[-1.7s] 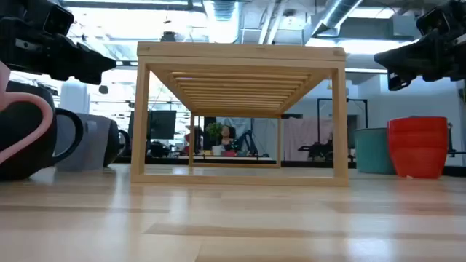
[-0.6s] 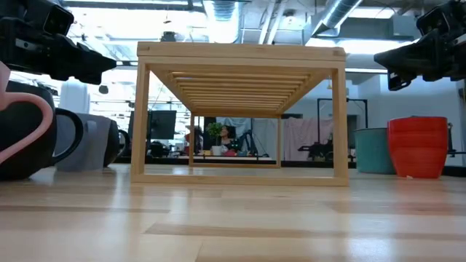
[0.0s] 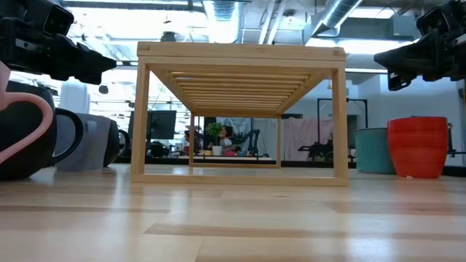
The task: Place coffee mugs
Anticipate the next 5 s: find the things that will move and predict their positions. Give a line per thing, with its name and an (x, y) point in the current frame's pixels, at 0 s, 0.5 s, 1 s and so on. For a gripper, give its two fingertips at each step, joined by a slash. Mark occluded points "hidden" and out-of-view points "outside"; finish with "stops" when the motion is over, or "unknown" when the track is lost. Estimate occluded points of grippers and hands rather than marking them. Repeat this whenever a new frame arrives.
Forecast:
teal mug: (379, 151) (379, 151) (379, 151) (379, 151) (379, 151) (379, 151) (379, 151) (379, 151) (375, 150) (354, 118) (326, 71)
robot's right gripper: (374, 62)/(372, 63) (374, 62)/(372, 63) (374, 62)/(372, 63) (374, 62)/(372, 63) (373, 56)/(371, 58) (357, 38)/(358, 40) (365, 103)/(384, 107) (392, 130)/(414, 129) (392, 139)/(405, 137) (383, 107)/(386, 106) (331, 52)/(333, 52)

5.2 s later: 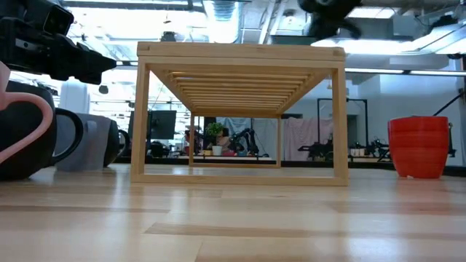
robot's right gripper: (305, 43)/(306, 44) (278, 62)/(280, 63) (276, 66)/(279, 68) (277, 69)/(281, 71) (274, 67)/(278, 69) (272, 67)/(284, 72) (276, 53)/(288, 58) (328, 57)/(338, 60) (378, 67)/(389, 76) (402, 97)/(413, 98) (397, 122)/(408, 115)

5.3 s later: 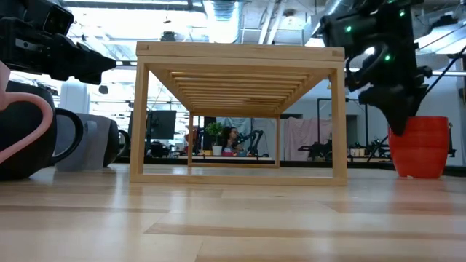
red ribbed mug: (418, 147) (405, 96) (392, 45) (310, 15) (279, 34) (281, 43) (277, 43) (274, 42) (272, 44) (271, 47) (270, 49)
robot's right gripper: (397, 133)/(407, 124) (410, 128)/(410, 127) (386, 30)/(386, 31) outside (276, 27)/(276, 28) (273, 35)/(274, 36) (268, 32)/(271, 34) (264, 31)/(266, 33) (261, 32)/(263, 35) (257, 44)/(261, 47) (254, 41)/(266, 50)

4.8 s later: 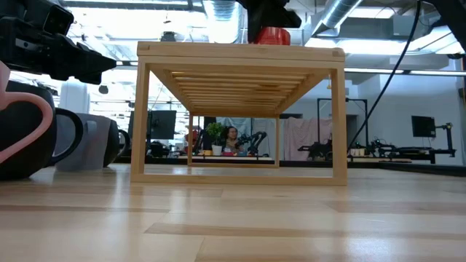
robot's left gripper: (112, 62)/(112, 62) (112, 62)/(112, 62) (112, 62)/(112, 62) (112, 62)/(112, 62) (112, 62)/(112, 62) (112, 62)/(112, 62) (113, 50)/(113, 50) (122, 41)/(122, 41) (131, 62)/(129, 54) (118, 76)/(116, 65) (99, 94)/(101, 87)
robot's right gripper: (254, 42)/(264, 48) (252, 32)/(264, 42) (255, 8)/(264, 21) (294, 5)/(300, 13) (323, 21)/(326, 34) (316, 16)/(314, 30) (326, 14)/(322, 28) (356, 8)/(348, 25) (351, 12)/(344, 28) (351, 18)/(344, 34) (351, 19)/(344, 34)

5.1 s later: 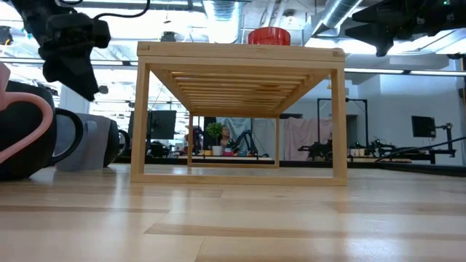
gray mug: (81, 143) (81, 143) (78, 142) (74, 141) (74, 142) (87, 123) (109, 90) (132, 58) hidden hidden hidden
robot's left gripper: (95, 98)/(97, 91) (82, 112)/(82, 107) (65, 118)/(64, 114) (63, 118)/(62, 115) (84, 110)/(85, 104) (91, 124)/(92, 120) (91, 122)/(91, 121) (131, 42)/(131, 42) (197, 34)/(197, 34) (211, 56)/(211, 56) (213, 58)/(213, 58)

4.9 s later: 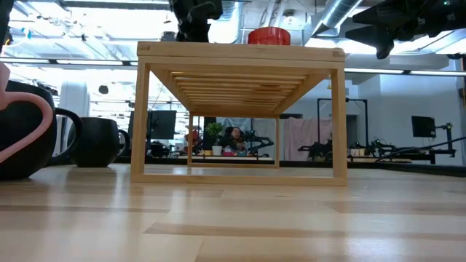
robot's left gripper: (212, 59)/(212, 59) (210, 61)/(210, 61) (214, 72)/(214, 72) (215, 72)/(216, 72) (216, 71)/(219, 70) (220, 58)/(224, 56) (208, 28)/(211, 23) (160, 49)/(163, 44) (111, 95)/(117, 94) (104, 116)/(109, 118) (95, 134)/(100, 136)

